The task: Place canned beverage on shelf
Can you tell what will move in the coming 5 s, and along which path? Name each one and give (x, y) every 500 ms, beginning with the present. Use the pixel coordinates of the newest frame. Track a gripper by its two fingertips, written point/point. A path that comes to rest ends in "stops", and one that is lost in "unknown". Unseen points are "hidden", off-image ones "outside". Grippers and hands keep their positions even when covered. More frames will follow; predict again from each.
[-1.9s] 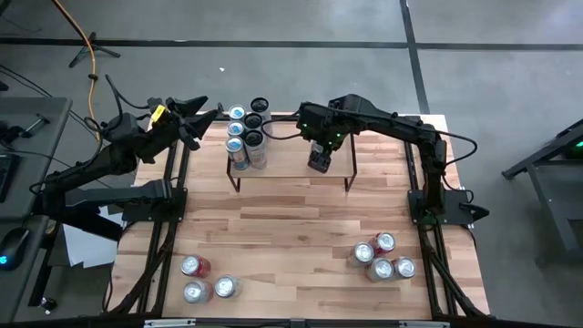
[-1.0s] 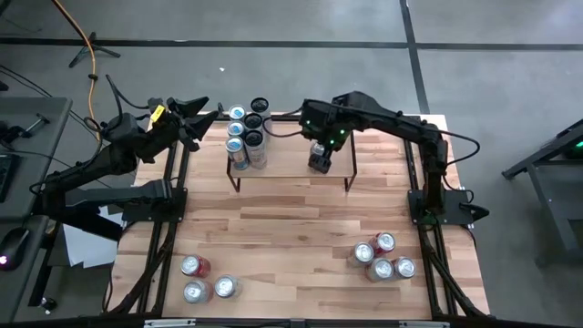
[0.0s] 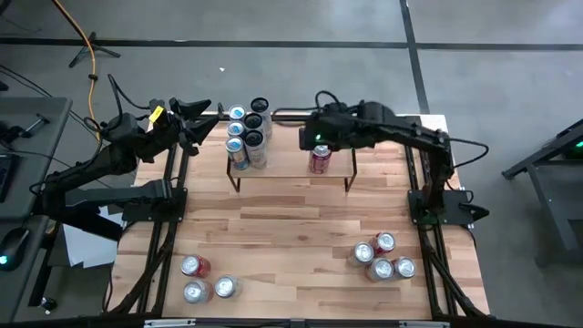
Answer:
red soda can: (320, 159) (315, 159) (313, 159) (309, 157) (292, 151) stops
robot's right gripper: (309, 138)/(335, 139) (301, 147)/(327, 148) (304, 156)/(329, 155) (308, 153)/(325, 145) (287, 151)/(293, 136) (292, 157)/(293, 141) (289, 161)/(289, 140) (296, 152)/(298, 131) (315, 165)/(319, 145) (309, 159)/(313, 152) (304, 157)/(304, 157)

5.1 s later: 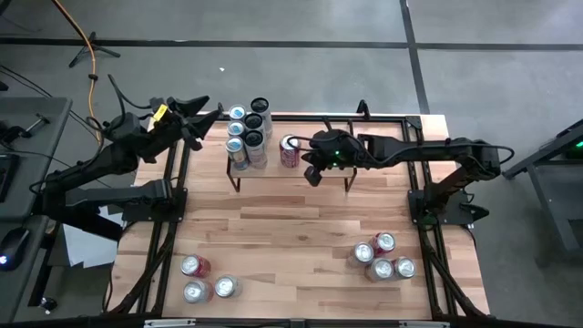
red soda can: (290, 151) (287, 149) (283, 149) (281, 149) (281, 149) stops
robot's left gripper: (210, 98)/(217, 109) (211, 98)/(219, 110) (211, 98)/(219, 110) (211, 98)/(219, 110) (210, 97)/(219, 109) (214, 101)/(219, 116) (205, 107)/(206, 125) (214, 114)/(213, 131) (218, 118)/(217, 131) stops
robot's right gripper: (302, 157)/(302, 157) (298, 151)/(298, 151) (293, 138)/(293, 138) (289, 134)/(289, 134) (293, 144)/(293, 144) (288, 147)/(288, 147) (311, 141)/(311, 141) (317, 154)/(318, 153) (347, 228)/(344, 212) (384, 251)/(390, 234) (380, 251)/(393, 236)

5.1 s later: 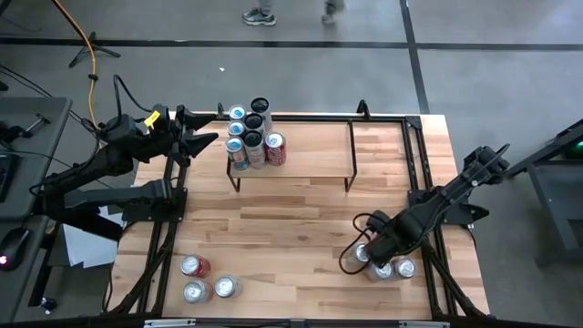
red soda can: (382, 244) hidden hidden hidden hidden (324, 169) (322, 165) (318, 178) (310, 201) (304, 212) (291, 204)
robot's left gripper: (218, 117)/(218, 132) (218, 118)/(218, 134) (218, 118)/(218, 134) (217, 116)/(216, 132) (217, 116)/(216, 132) (217, 116)/(216, 132) (224, 122)/(221, 136) (267, 171)/(263, 193) (297, 193)/(296, 214) (305, 208)/(304, 228) (295, 206)/(294, 221)
robot's right gripper: (382, 251)/(396, 236) (379, 247)/(393, 234) (383, 251)/(397, 237) (385, 252)/(397, 237) (379, 238)/(388, 222) (339, 188)/(349, 173) (326, 168)/(336, 154) (330, 181)/(336, 165) (317, 206)/(319, 187) (312, 215)/(312, 194) (314, 213)/(315, 189)

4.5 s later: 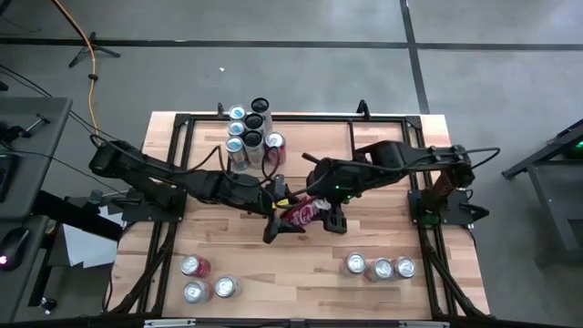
red soda can: (304, 212) (291, 204) (278, 195) (276, 188) (290, 185) (308, 181) (321, 178) (317, 164) (309, 149) stops
robot's left gripper: (305, 208)/(304, 228) (295, 206)/(294, 221) (275, 184)/(276, 199) (279, 187)/(280, 201) (293, 185)/(296, 199) (299, 181)/(302, 198) (262, 148)/(269, 166) (223, 121)/(228, 139) (215, 108)/(225, 127) (207, 104)/(218, 123) (206, 102)/(218, 121)
robot's right gripper: (312, 215)/(312, 194) (314, 213)/(315, 189) (322, 215)/(326, 191) (287, 201)/(293, 183) (281, 191)/(288, 174) (286, 190)/(292, 174) (315, 178)/(322, 161) (307, 159)/(316, 147) (293, 142)/(306, 132) (290, 146)/(306, 132) (308, 152)/(322, 135)

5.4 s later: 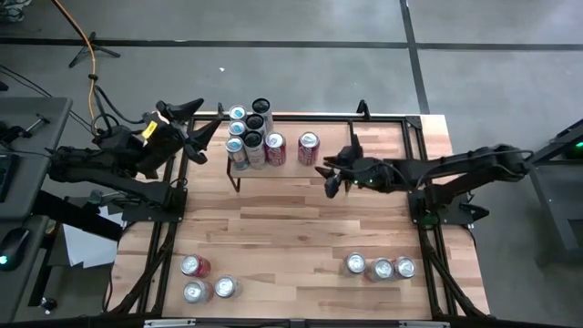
red soda can: (309, 149) (308, 148) (302, 139) (293, 135) (291, 137) (290, 135) (288, 133) (285, 133) (280, 132) stops
robot's left gripper: (204, 100)/(216, 117) (206, 99)/(218, 115) (207, 100)/(220, 116) (207, 100)/(220, 116) (206, 99)/(220, 117) (206, 99)/(220, 117) (201, 97)/(214, 114) (194, 95)/(206, 113) stops
robot's right gripper: (317, 166)/(324, 158) (314, 156)/(314, 155) (314, 139)/(314, 139) (305, 133)/(305, 133) (303, 139)/(303, 139) (296, 141)/(296, 141) (298, 133)/(298, 133) (292, 130)/(292, 130) (294, 124)/(294, 124) (290, 120)/(290, 120) (302, 113)/(302, 113)

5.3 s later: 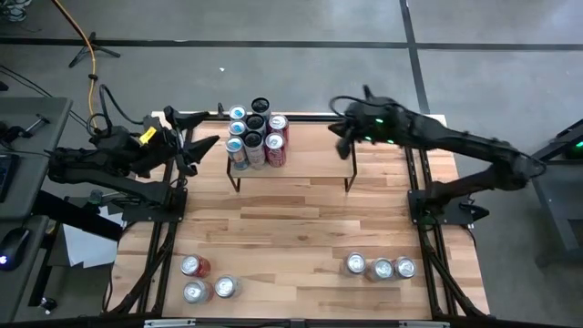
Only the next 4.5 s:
robot's left gripper: (209, 112)/(216, 132) (211, 116)/(216, 134) (219, 131)/(222, 151) (222, 198)/(222, 213) (181, 254)/(196, 265) (182, 261)/(199, 272) (179, 255)/(196, 265) (176, 253)/(192, 265) (181, 259)/(196, 270) (183, 260)/(194, 268)
robot's right gripper: (328, 127)/(328, 127) (340, 150)/(340, 150) (340, 141)/(340, 141) (339, 144)/(339, 144) (338, 153)/(338, 153) stops

